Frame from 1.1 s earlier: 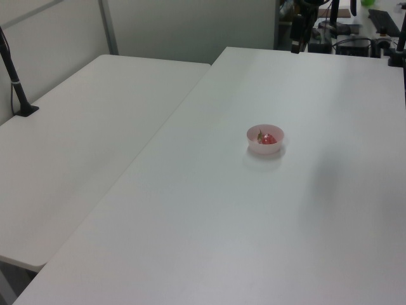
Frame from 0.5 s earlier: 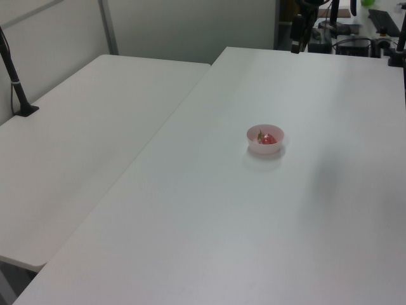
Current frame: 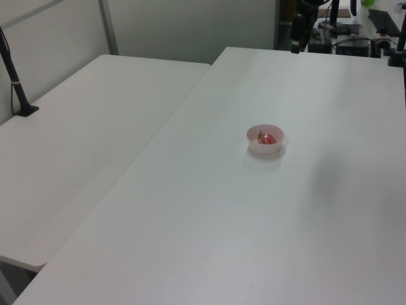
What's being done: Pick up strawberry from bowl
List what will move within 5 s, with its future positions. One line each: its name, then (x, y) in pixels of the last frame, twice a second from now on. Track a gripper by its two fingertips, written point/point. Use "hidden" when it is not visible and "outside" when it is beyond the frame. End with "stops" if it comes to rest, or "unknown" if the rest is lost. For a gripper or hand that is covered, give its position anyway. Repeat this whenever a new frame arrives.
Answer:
red strawberry: (267, 139) (267, 139) (267, 139) (267, 139) (267, 139) (267, 139) (269, 125) (290, 101) (300, 109) (298, 117) (298, 117)
black robot gripper: (295, 53)/(302, 51) (296, 66)/(301, 55) (288, 107)/(294, 91) (275, 126)/(282, 115) (264, 142)/(271, 133) (263, 143)/(268, 136) (265, 129)/(270, 121) (286, 106)/(290, 98) (297, 112)/(301, 103) (290, 101)/(299, 86) (300, 66)/(309, 51)

